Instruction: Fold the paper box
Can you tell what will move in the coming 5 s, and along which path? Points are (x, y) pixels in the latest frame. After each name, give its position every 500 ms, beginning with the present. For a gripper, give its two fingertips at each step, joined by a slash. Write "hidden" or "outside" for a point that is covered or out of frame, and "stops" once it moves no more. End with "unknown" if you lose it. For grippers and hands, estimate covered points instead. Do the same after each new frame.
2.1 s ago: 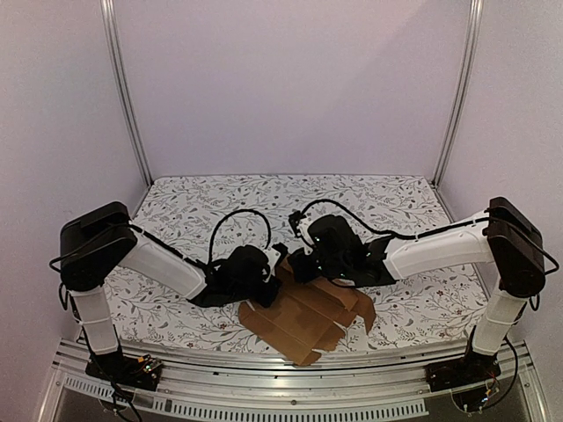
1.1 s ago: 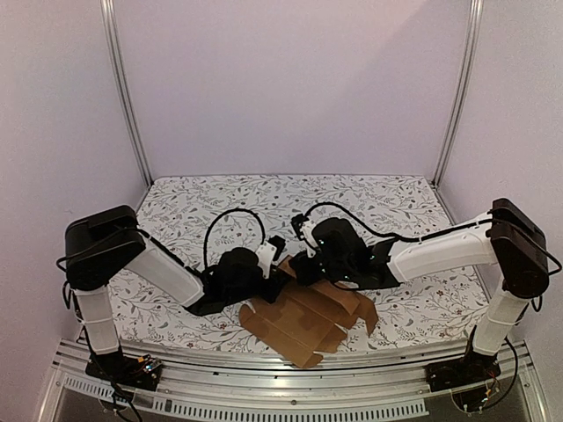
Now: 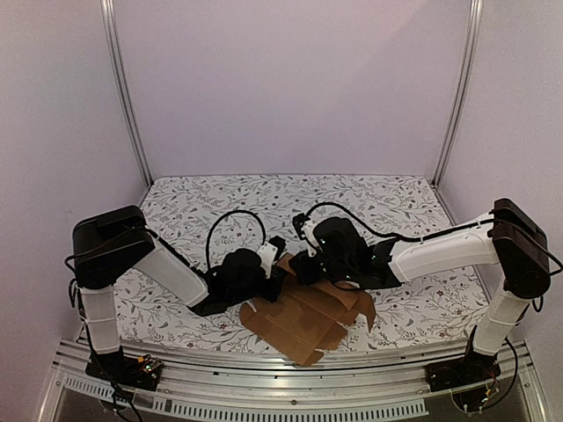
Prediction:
brown cardboard box: (305, 308) (304, 307) (304, 306) (304, 306) (302, 303) (289, 298) (280, 295) (278, 295) (277, 296) (277, 297) (278, 291)
robot's left gripper: (283, 270)/(285, 271) (280, 268)/(283, 270) (275, 267)/(284, 272) (280, 267)/(281, 267) (278, 266)/(279, 266) (259, 262)/(261, 263) (244, 268)/(245, 268) (243, 271)/(244, 271) (242, 272)/(243, 273) (242, 274)/(244, 275) (247, 277)/(249, 277)
robot's right gripper: (290, 263)/(290, 263) (282, 253)/(282, 253) (281, 258)/(281, 258) (281, 258)/(281, 258) (279, 259)/(287, 257) (314, 254)/(323, 251) (329, 264)/(329, 264) (323, 259)/(323, 259) (316, 267)/(316, 267) (309, 268)/(309, 268) (312, 265)/(312, 265)

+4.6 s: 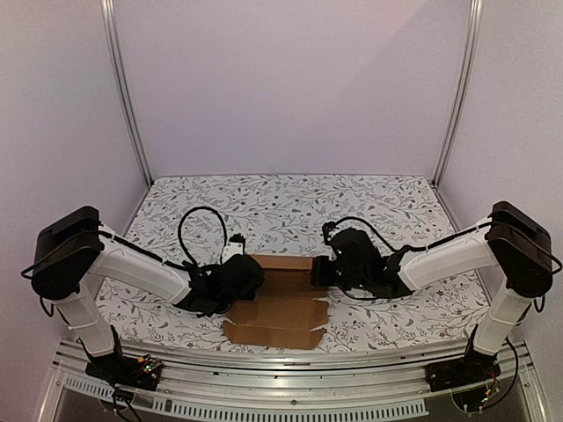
brown cardboard box: (277, 297) (278, 290) (279, 283) (277, 271) (276, 261) (273, 259) (270, 262) (269, 261) (264, 263) (258, 268) (254, 277)
robot's left gripper: (243, 275)/(244, 275) (248, 276)/(249, 276) (246, 265)/(247, 265) (240, 260)/(241, 259) (243, 257)/(244, 257) (242, 253)/(243, 252) (239, 251)/(240, 251) (238, 247)/(239, 247) (229, 245)/(230, 245) stops
robot's right gripper: (309, 267)/(309, 267) (314, 265)/(314, 265) (336, 255)/(336, 255) (352, 259)/(352, 259) (321, 250)/(321, 250) (307, 236)/(307, 236) (302, 243)/(302, 243) (318, 242)/(318, 242) (335, 242)/(335, 242) (343, 230)/(349, 225) (342, 265)/(349, 250)

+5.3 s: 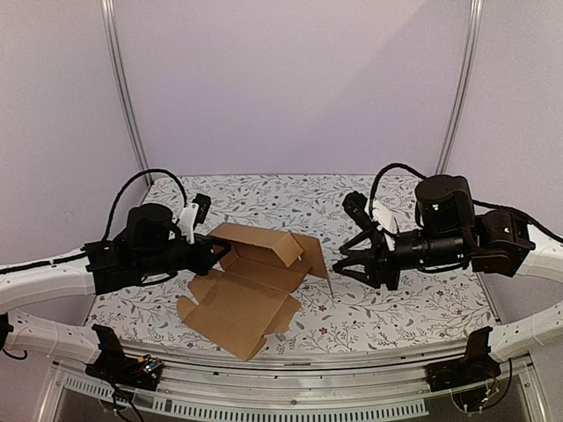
brown cardboard box: (252, 282) (249, 283) (245, 282) (239, 286) (236, 282) (234, 279) (235, 276) (239, 274) (246, 277) (249, 278) (268, 293)
robot's left gripper: (227, 246)/(228, 246) (228, 249)/(229, 249) (225, 249)/(226, 249) (217, 254)/(218, 255) (213, 255)/(214, 255) (207, 255)/(209, 255) (204, 257)/(206, 257) (205, 260)/(206, 260) (202, 262)/(212, 259) (197, 259)/(215, 255) (186, 248)/(206, 247)
robot's right gripper: (333, 269)/(339, 253) (314, 281)/(317, 266) (296, 279)/(301, 265) (287, 276)/(296, 262) (273, 273)/(284, 260) (266, 257)/(282, 245) (267, 249)/(279, 241) (274, 240)/(275, 239) (277, 238)/(278, 238) (279, 236)/(280, 236) (289, 249)/(290, 249)

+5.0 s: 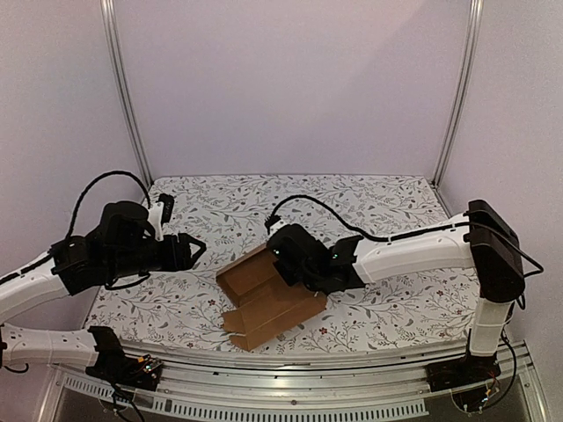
brown cardboard box: (269, 295) (264, 293) (261, 296) (262, 304) (263, 309) (264, 310) (266, 311) (266, 312) (265, 311) stops
robot's left gripper: (185, 248)/(205, 247) (204, 246)/(219, 246) (237, 235)/(247, 235) (251, 247)/(260, 247) (261, 252)/(268, 252) (271, 259)/(272, 259) stops
robot's right gripper: (289, 251)/(290, 250) (280, 247)/(280, 246) (268, 254)/(269, 254) (269, 261)/(270, 260) (270, 268)/(271, 268) (268, 272)/(273, 268) (273, 272)/(275, 271) (272, 272)/(274, 270) (270, 268)/(273, 266) (269, 265)/(270, 264) (265, 268)/(273, 262)

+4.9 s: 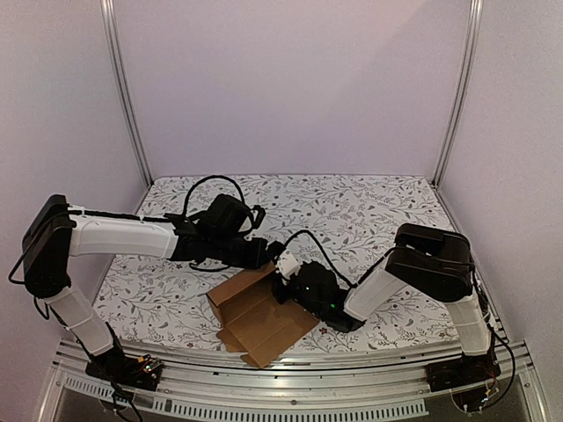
brown cardboard box: (261, 310) (261, 310) (260, 310) (260, 310) (261, 310) (261, 309) (261, 309) (261, 309) (259, 309) (261, 302) (279, 278)
robot's left gripper: (269, 259)/(269, 259) (269, 259)/(269, 259) (268, 259)/(269, 259) (266, 259)/(266, 259) (248, 239)/(258, 240) (213, 254)/(233, 257) (213, 264)/(243, 269) (214, 265)/(244, 271) (214, 266)/(244, 272) (213, 267)/(243, 272) (202, 254)/(232, 259)
robot's right gripper: (265, 268)/(273, 262) (266, 270)/(274, 264) (269, 269)/(270, 268) (268, 280)/(284, 267) (276, 283)/(292, 268) (310, 290)/(328, 275) (324, 312)/(340, 307) (312, 316)/(327, 314) (307, 315)/(313, 314) (314, 311)/(314, 311) (324, 265)/(324, 265)

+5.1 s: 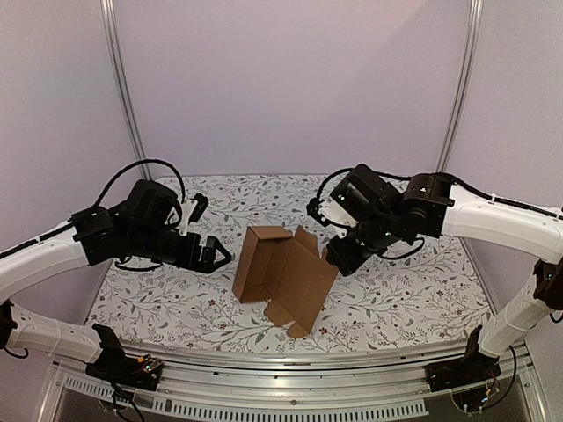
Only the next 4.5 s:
brown cardboard box: (282, 274) (304, 259) (306, 258) (308, 256) (310, 254) (304, 259) (297, 263) (281, 259) (270, 253) (271, 253)
robot's left gripper: (200, 253)/(230, 258) (192, 249)/(222, 255) (187, 247)/(217, 253) (185, 247)/(215, 252) (187, 248)/(217, 253) (185, 251)/(215, 256) (185, 254)/(215, 259) (188, 256)/(218, 262) (198, 250)/(228, 252) (217, 247)/(237, 248)
robot's right gripper: (330, 260)/(330, 260) (344, 233)/(344, 233) (316, 206)/(316, 206) (325, 218)/(325, 218) (335, 221)/(335, 221) (324, 240)/(320, 227) (320, 242)/(311, 216) (308, 222)/(306, 190) (333, 217)/(355, 189) (351, 249)/(376, 228)

